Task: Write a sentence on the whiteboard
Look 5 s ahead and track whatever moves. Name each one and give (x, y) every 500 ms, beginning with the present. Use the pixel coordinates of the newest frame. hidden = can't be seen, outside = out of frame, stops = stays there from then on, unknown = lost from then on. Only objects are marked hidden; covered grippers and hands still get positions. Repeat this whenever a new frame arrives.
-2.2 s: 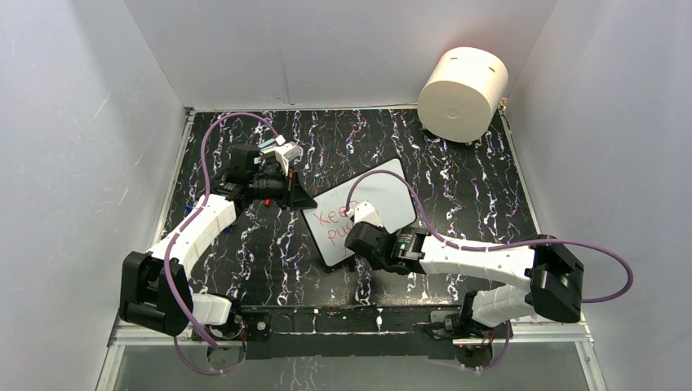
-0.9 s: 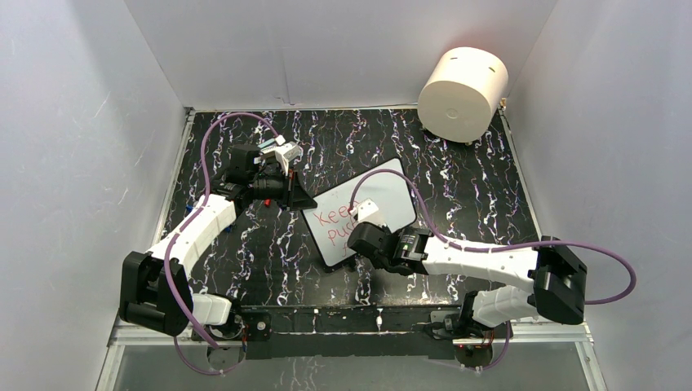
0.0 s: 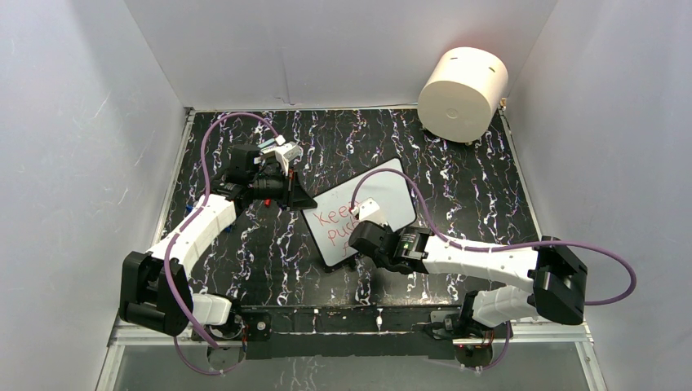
red marker: (357, 223) (358, 218) (361, 217) (364, 216) (367, 215) stops

